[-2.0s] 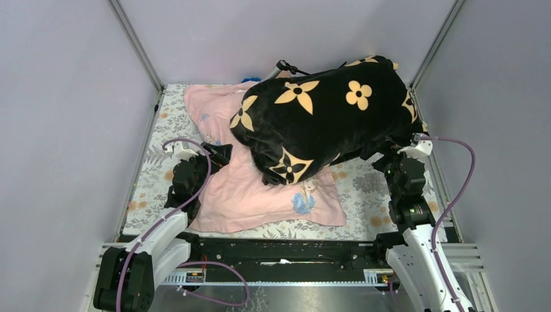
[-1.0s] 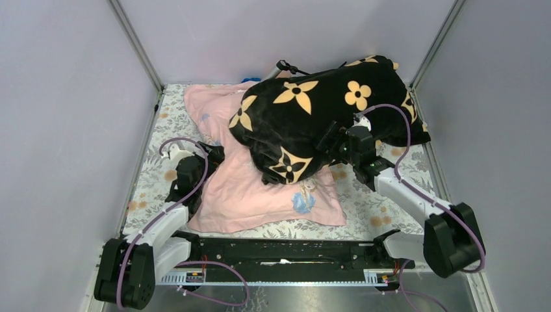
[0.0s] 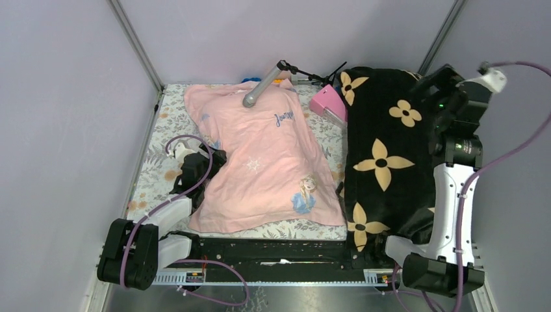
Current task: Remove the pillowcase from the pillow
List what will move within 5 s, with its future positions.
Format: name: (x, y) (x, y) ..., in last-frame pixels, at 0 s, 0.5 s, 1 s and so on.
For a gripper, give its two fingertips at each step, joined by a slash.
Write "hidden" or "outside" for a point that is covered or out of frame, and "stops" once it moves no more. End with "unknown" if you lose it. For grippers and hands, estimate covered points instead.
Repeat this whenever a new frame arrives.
black flower-patterned plush blanket: (393, 157) (398, 159) (412, 152) stops
pink pillowcase: (260, 160) (260, 160) (260, 160) (260, 160) (260, 160) (262, 159) (262, 159) (264, 155) (259, 137) (270, 84) (237, 89)
silver microphone on black stand: (286, 80) (286, 80) (286, 80) (286, 80) (286, 80) (286, 80) (286, 81) (286, 79) (292, 68) (301, 58) (292, 74)
robot's left gripper: (211, 164)/(223, 151) (211, 163)/(224, 150) (211, 162)/(224, 149) (210, 160)/(222, 148) (216, 156)/(217, 156) (211, 135)/(212, 135) (209, 169)/(225, 152) (230, 167)/(231, 167) (243, 96)/(243, 96) (257, 37)/(258, 36) (216, 18)/(216, 17)
robot's right gripper: (419, 79)/(442, 97) (325, 153)/(348, 157) (365, 141)/(380, 158) (305, 136)/(326, 140) (290, 147)/(309, 146) (289, 147)/(308, 146) (290, 151)/(310, 151) (292, 153)/(311, 153) (300, 145)/(321, 145) (314, 142)/(337, 143) (307, 147)/(328, 146)

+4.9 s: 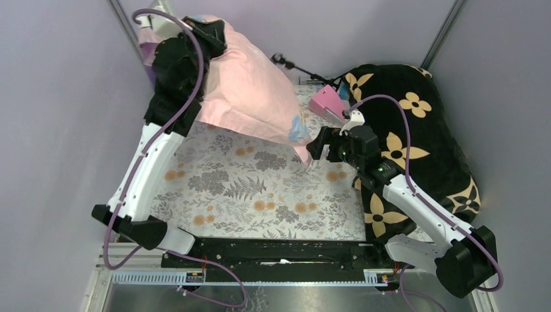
pink pillowcase: (236, 84) (240, 115) (267, 147) (279, 164) (280, 170) (279, 166) (310, 145) (322, 161) (330, 160) (331, 160) (320, 159)
silver microphone on black stand: (293, 72) (291, 82) stops
robot's left gripper: (219, 21)/(220, 21) (251, 65)/(252, 65) (296, 142)/(315, 139) (235, 137)/(261, 128) (245, 155)/(270, 151) (244, 157)/(268, 153) (264, 158)/(286, 158) (258, 151)/(279, 147) (230, 182)/(249, 173) (233, 186)/(233, 185) (210, 179)/(210, 179)
robot's right gripper: (307, 146)/(329, 146) (307, 148)/(328, 148) (314, 145)/(336, 147) (328, 161)/(351, 169) (333, 177)/(354, 188) (337, 166)/(337, 166) (350, 108)/(350, 108) (336, 90)/(364, 95) (267, 169)/(289, 161) (281, 172)/(281, 172) (319, 149)/(319, 149)

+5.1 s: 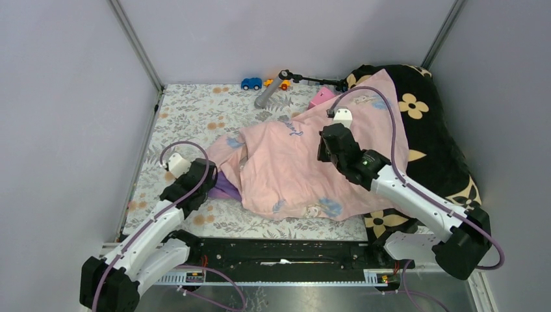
white pillow with yellow trim: hidden hidden hidden (307, 165) (307, 165) (303, 164) (294, 161) (294, 160) (294, 160) (294, 153) (290, 150)
robot's left gripper: (201, 182)/(205, 178) (211, 175)/(230, 163) (223, 176)/(239, 166) (240, 174)/(252, 168) (252, 175)/(262, 169) (252, 165)/(253, 164) (246, 162)/(246, 161) (248, 157)/(248, 156) (248, 157)/(249, 156) (249, 146)/(250, 146) (248, 144)/(248, 143)
robot's right gripper: (320, 146)/(320, 146) (266, 168)/(287, 160) (276, 169)/(276, 169) (295, 163)/(295, 163) (293, 164)/(293, 164) (308, 158)/(308, 158) (278, 174)/(294, 166) (252, 204)/(269, 185) (236, 191)/(252, 168) (264, 225)/(275, 205) (272, 212)/(287, 198)

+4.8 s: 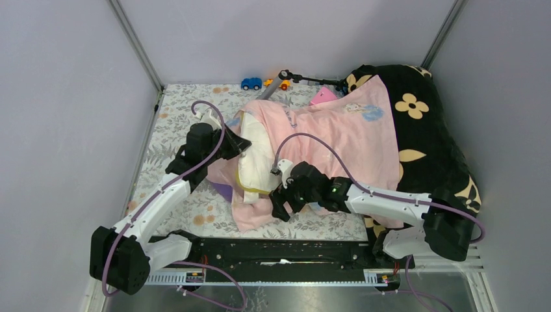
pink pillowcase: (320, 157) (316, 149) (315, 158) (315, 161) (318, 161) (321, 167) (320, 178) (320, 182) (320, 182) (316, 175) (304, 172)
white pillow with yellow trim: (292, 152) (285, 147) (285, 159) (286, 164) (284, 163) (278, 163) (271, 159) (265, 165) (262, 170) (258, 167) (248, 162)
robot's left gripper: (249, 142)/(249, 142) (240, 142)/(240, 141) (253, 161)/(253, 160) (252, 167)/(252, 167) (250, 168)/(251, 168) (230, 158)/(230, 158) (231, 153)/(231, 153) (219, 158)/(242, 151) (212, 179)/(235, 167) (215, 170)/(216, 168) (194, 163)/(200, 158)
robot's right gripper: (272, 215)/(286, 199) (295, 183)/(316, 179) (284, 150)/(306, 143) (253, 139)/(271, 128) (257, 124)/(265, 120) (292, 118)/(300, 116) (299, 125)/(312, 123) (273, 148)/(295, 139) (281, 172)/(303, 163) (321, 164)/(324, 163) (324, 154)/(339, 155)

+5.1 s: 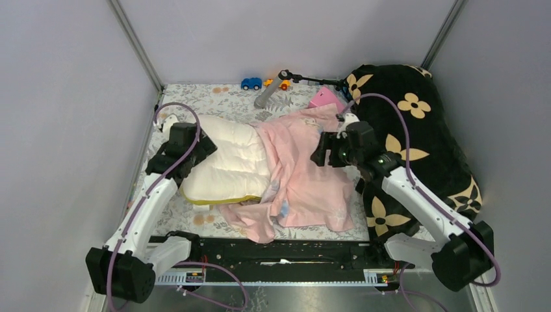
pink pillowcase: (300, 172) (302, 174) (301, 174) (301, 174) (298, 171) (290, 162) (289, 163) (291, 165) stops
white pillow with yellow trim: (244, 161) (245, 165) (246, 165) (246, 165) (243, 162) (234, 154) (230, 154) stops
robot's left gripper: (193, 158)/(211, 145) (177, 151)/(199, 134) (218, 193)/(234, 175) (237, 206)/(252, 188) (235, 186)/(238, 183) (213, 167)/(214, 166) (201, 167)/(202, 166) (199, 167)/(219, 152) (240, 177)/(256, 164) (246, 187)/(262, 172) (240, 200)/(253, 181)
robot's right gripper: (310, 157)/(328, 157) (282, 173)/(305, 172) (264, 187)/(288, 190) (275, 193)/(284, 194) (288, 190)/(288, 190) (312, 171)/(312, 171) (321, 165)/(333, 167) (312, 170)/(333, 168) (304, 161)/(326, 159) (282, 189)/(304, 181) (279, 190)/(301, 182)

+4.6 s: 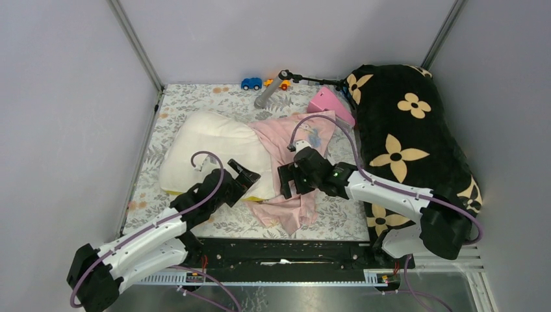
pink pillowcase: (292, 168) (292, 168) (289, 168) (289, 172) (304, 179) (314, 178) (312, 177) (311, 178) (307, 176) (307, 156) (313, 133)
white pillow with yellow trim: (227, 157) (227, 157) (224, 156) (217, 157) (211, 162) (206, 163) (207, 162) (205, 161) (197, 158) (191, 148) (208, 134)
robot's left gripper: (244, 191)/(258, 175) (241, 203)/(254, 183) (245, 198)/(251, 189) (225, 175)/(225, 174) (189, 172)/(190, 171) (185, 182)/(194, 173) (203, 165)/(229, 156) (239, 173)/(264, 177) (237, 175)/(246, 173) (228, 165)/(228, 165) (226, 88)/(227, 88)
robot's right gripper: (281, 191)/(303, 183) (279, 190)/(301, 182) (280, 189)/(302, 182) (302, 173)/(307, 172) (348, 162)/(349, 162) (355, 153)/(360, 155) (308, 165)/(331, 163) (309, 183)/(332, 180) (313, 185)/(317, 185) (329, 140)/(329, 140) (332, 36)/(332, 36)

